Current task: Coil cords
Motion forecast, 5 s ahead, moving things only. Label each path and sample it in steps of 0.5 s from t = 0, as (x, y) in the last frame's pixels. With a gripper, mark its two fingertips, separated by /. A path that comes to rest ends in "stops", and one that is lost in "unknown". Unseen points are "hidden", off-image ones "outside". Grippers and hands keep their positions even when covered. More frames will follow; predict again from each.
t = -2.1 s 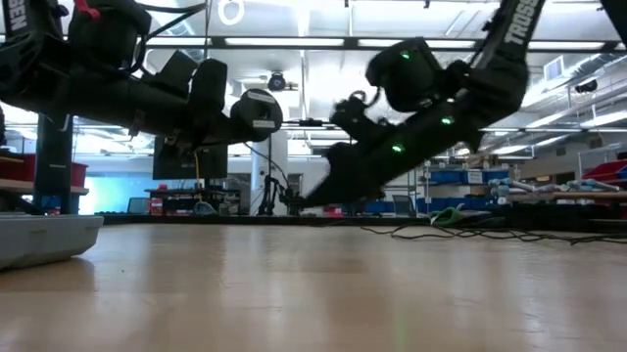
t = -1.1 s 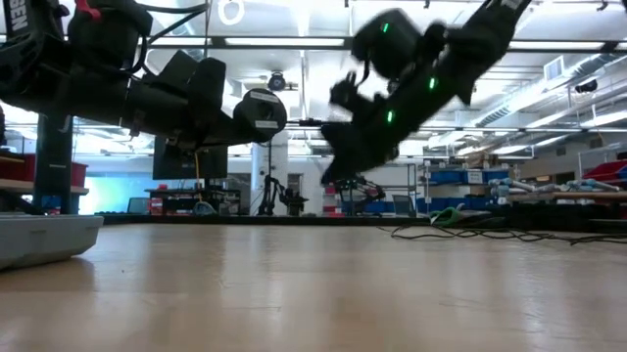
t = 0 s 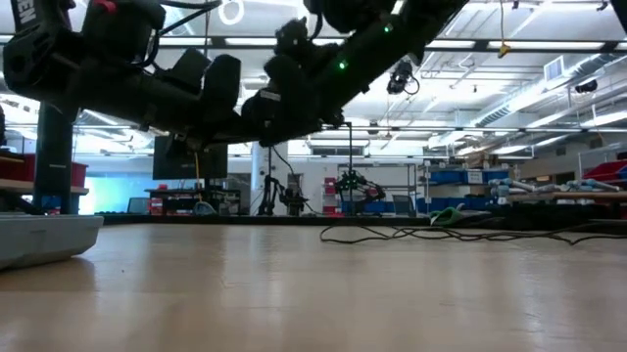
black spool with white labels: (266, 115) (260, 120) (253, 125) (249, 129) (253, 126) (256, 126) (258, 132) (263, 138) (275, 135) (272, 129) (266, 126)
thin black cord: (431, 227) (430, 227) (428, 228) (427, 228) (427, 228) (426, 226) (421, 216) (415, 209) (408, 218) (410, 223) (406, 224)
robot's left gripper: (260, 134)/(260, 134) (240, 134)/(240, 134) (241, 140)/(241, 140) (245, 150)/(245, 150) (250, 147)/(250, 147) (251, 145)/(251, 145) (249, 148)/(249, 148) (258, 161)/(258, 161) (265, 158)/(265, 158) (268, 145)/(268, 145) (256, 148)/(256, 148)
robot's right gripper: (265, 148)/(266, 148) (302, 184)/(304, 183) (374, 219)/(377, 216) (396, 152)/(400, 155) (303, 187)/(311, 185) (289, 220)/(294, 216) (319, 185)/(319, 185) (301, 109)/(301, 109) (265, 100)/(265, 100) (287, 174)/(288, 174) (354, 170)/(355, 170)

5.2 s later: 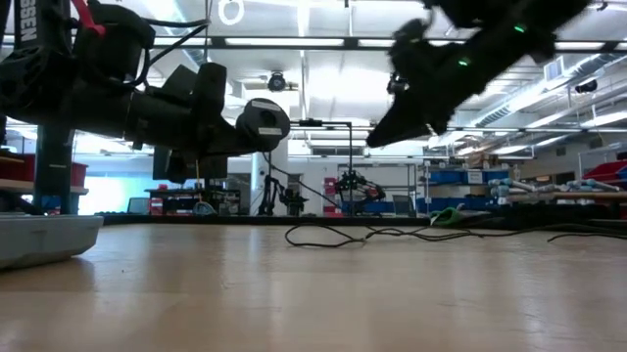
black spool with white labels: (264, 125) (265, 122) (275, 116) (281, 114) (279, 110) stops
robot's left gripper: (257, 147)/(257, 147) (259, 144)/(259, 144) (265, 139)/(265, 139) (276, 136)/(276, 136) (276, 134)/(276, 134) (274, 137)/(277, 132) (262, 135)/(264, 129) (249, 134)/(250, 128) (256, 120)/(257, 113) (258, 121)/(259, 115) (249, 112)/(249, 106)
robot's right gripper: (368, 143)/(369, 144) (362, 127)/(363, 129) (313, 131)/(314, 139) (304, 119)/(305, 127) (300, 108)/(300, 108) (300, 108)/(300, 108) (301, 111)/(301, 111) (302, 108)/(302, 108) (303, 104)/(303, 104) (304, 108)/(304, 108) (304, 113)/(304, 113)

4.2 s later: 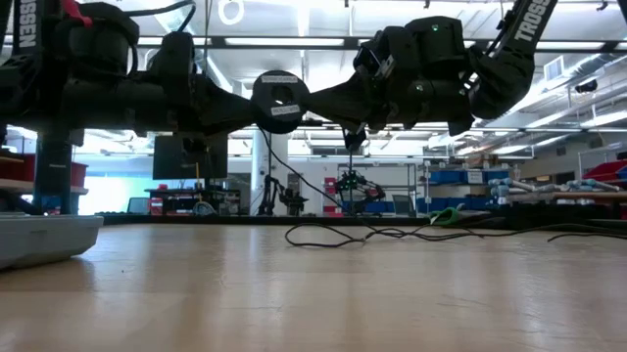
black spool with white labels: (280, 102) (281, 105) (282, 108) (282, 111) (285, 116) (276, 183) (274, 214) (274, 221) stops
robot's left gripper: (262, 115)/(263, 109) (242, 133)/(243, 128) (259, 110)/(259, 104) (266, 115)/(266, 109) (272, 121)/(272, 121) (251, 116)/(251, 116) (247, 141)/(247, 141) (243, 160)/(243, 158) (239, 173)/(239, 172) stops
robot's right gripper: (304, 104)/(304, 104) (303, 109)/(303, 109) (304, 114)/(304, 114) (305, 109)/(305, 109) (306, 108)/(305, 108) (316, 121)/(314, 131) (325, 165)/(326, 169) (295, 184)/(296, 191) (309, 190)/(310, 198) (304, 195)/(307, 206) (307, 205)/(312, 218)

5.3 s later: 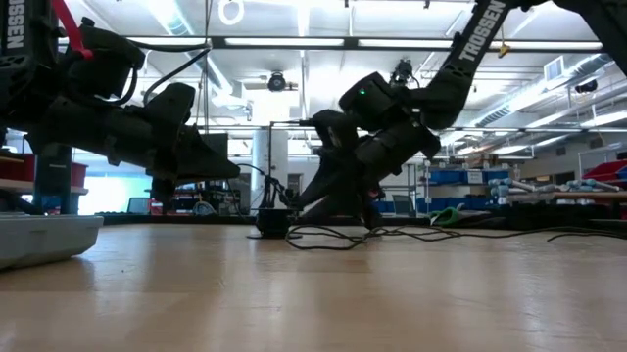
black spool with white labels: (273, 223) (265, 223) (265, 222) (256, 212) (261, 206) (277, 186) (276, 176) (270, 168) (307, 150) (383, 137) (387, 128)
thin black cord: (398, 231) (398, 231) (398, 231) (397, 231) (397, 230) (398, 229) (398, 228) (398, 228) (402, 223) (409, 214) (411, 211)
robot's left gripper: (238, 174)/(239, 172) (239, 173)/(239, 172) (239, 173)/(239, 172) (239, 173)/(239, 172) (244, 157)/(246, 149) (230, 132)/(230, 123) (226, 137)/(225, 129) (246, 141)/(246, 133) (283, 140)/(283, 132) (327, 127)/(329, 120) (342, 100)/(345, 94)
robot's right gripper: (305, 216)/(311, 227) (293, 206)/(298, 218) (286, 200)/(291, 210) (274, 188)/(275, 188) (277, 182)/(277, 182) (294, 160)/(294, 160) (287, 142)/(287, 142) (283, 135)/(283, 135) (325, 124)/(325, 124) (403, 115)/(403, 115) (408, 107)/(408, 107)

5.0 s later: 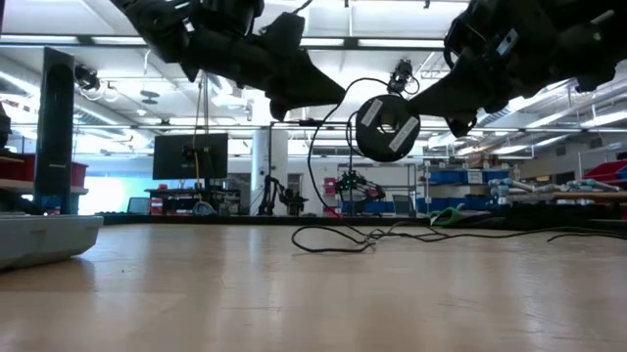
black spool with white labels: (387, 128) (384, 122) (381, 116) (379, 107) (376, 98) (375, 95) (374, 92) (374, 89) (375, 90) (363, 105) (342, 123)
robot's left gripper: (342, 100)/(345, 94) (340, 108)/(342, 103) (331, 103)/(333, 96) (341, 85)/(342, 78) (343, 78)/(343, 70) (356, 87)/(356, 80) (355, 96)/(355, 89) (357, 88)/(357, 85) (358, 83)/(358, 83) (349, 101)/(349, 101) (323, 120)/(323, 120)
robot's right gripper: (408, 107)/(408, 107) (404, 102)/(404, 102) (402, 94)/(402, 94) (400, 88)/(400, 88) (398, 79)/(398, 79) (398, 78)/(398, 78) (397, 76)/(397, 76) (396, 73)/(396, 73) (391, 63)/(391, 63) (370, 90)/(370, 96) (346, 107)/(346, 112)

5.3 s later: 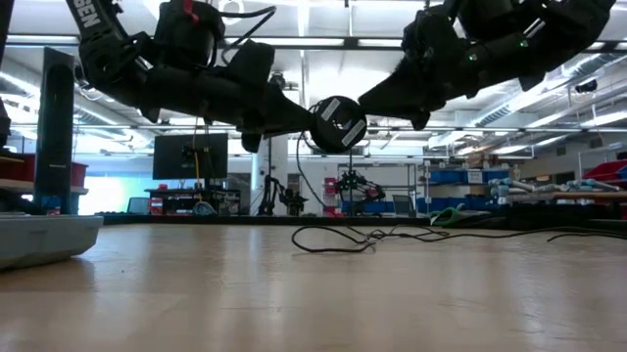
black spool with white labels: (338, 124) (339, 101) (367, 88) (345, 93) (321, 101) (315, 100) (316, 103) (316, 112) (317, 123) (316, 123) (313, 116)
thin black cord: (408, 216) (412, 215) (417, 213) (414, 215) (410, 217) (409, 217) (412, 219) (422, 212) (426, 205) (423, 214) (426, 221)
robot's left gripper: (321, 123)/(321, 123) (324, 99)/(324, 99) (352, 84)/(352, 84) (330, 96)/(330, 96) (299, 101)/(299, 101) (299, 99)/(299, 99) (299, 104)/(299, 104) (299, 105)/(299, 105) (298, 129)/(298, 129) (301, 122)/(301, 122) (290, 109)/(290, 109)
robot's right gripper: (360, 103)/(360, 110) (383, 121)/(383, 128) (414, 129)/(414, 130) (386, 147)/(386, 147) (322, 156)/(324, 160) (298, 176)/(306, 181) (305, 165)/(306, 165) (388, 168)/(388, 168) (350, 87)/(350, 87) (297, 136)/(297, 136) (350, 164)/(350, 164)

